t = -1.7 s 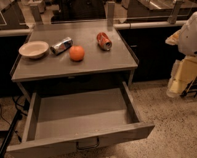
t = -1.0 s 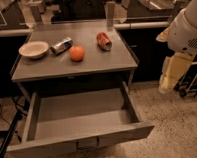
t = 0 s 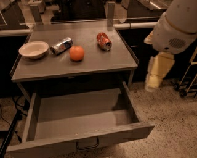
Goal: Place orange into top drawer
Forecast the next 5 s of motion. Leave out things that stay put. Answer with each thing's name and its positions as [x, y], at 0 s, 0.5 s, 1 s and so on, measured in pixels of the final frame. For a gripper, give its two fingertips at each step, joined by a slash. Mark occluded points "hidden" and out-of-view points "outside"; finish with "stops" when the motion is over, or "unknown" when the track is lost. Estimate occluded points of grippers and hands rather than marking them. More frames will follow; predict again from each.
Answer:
robot gripper: [150, 89]/[145, 41] [136, 85]/[135, 39] [125, 77]/[126, 35] [115, 69]/[118, 30] [106, 60]/[109, 25] [94, 56]/[99, 23] [88, 59]/[94, 27] [80, 62]/[86, 30] [78, 62]/[84, 31] [80, 62]/[86, 33] [82, 61]/[88, 33]

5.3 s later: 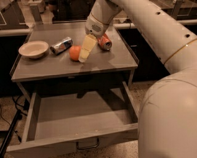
robot gripper: [82, 60]/[88, 32] [78, 55]/[84, 29] [74, 50]/[79, 25] [72, 51]/[76, 27] [71, 52]/[76, 27] [70, 53]/[75, 29] [69, 54]/[74, 31] [69, 56]/[74, 33] [70, 59]/[75, 36] [71, 61]/[76, 39] [71, 60]/[75, 43]

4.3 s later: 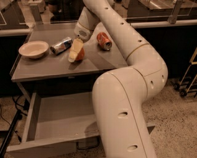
orange: [77, 53] [77, 54] [76, 54] [77, 54] [78, 53] [80, 52] [82, 56] [82, 63] [81, 67] [89, 76] [96, 85]
robot gripper: [71, 61]/[76, 38] [71, 60]/[75, 42] [71, 60]/[75, 45] [71, 60]/[74, 48] [72, 59]/[75, 47] [74, 58]/[77, 46] [75, 62]/[78, 50] [74, 69]/[77, 56] [72, 73]/[76, 60] [79, 82]/[82, 69] [87, 90]/[89, 78]

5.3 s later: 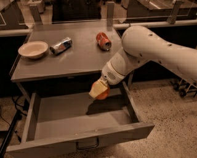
orange: [101, 91] [97, 95] [94, 99] [92, 102] [91, 106] [92, 111] [94, 116] [95, 118] [93, 117] [92, 118] [92, 118]
robot gripper: [91, 96]/[94, 84] [88, 100]/[91, 89] [85, 103]/[88, 93] [83, 107]/[86, 97] [83, 110]/[85, 101] [84, 114]/[87, 106] [86, 119]/[88, 110] [87, 120]/[89, 112] [85, 120]/[88, 111] [84, 121]/[87, 112] [84, 121]/[87, 112]

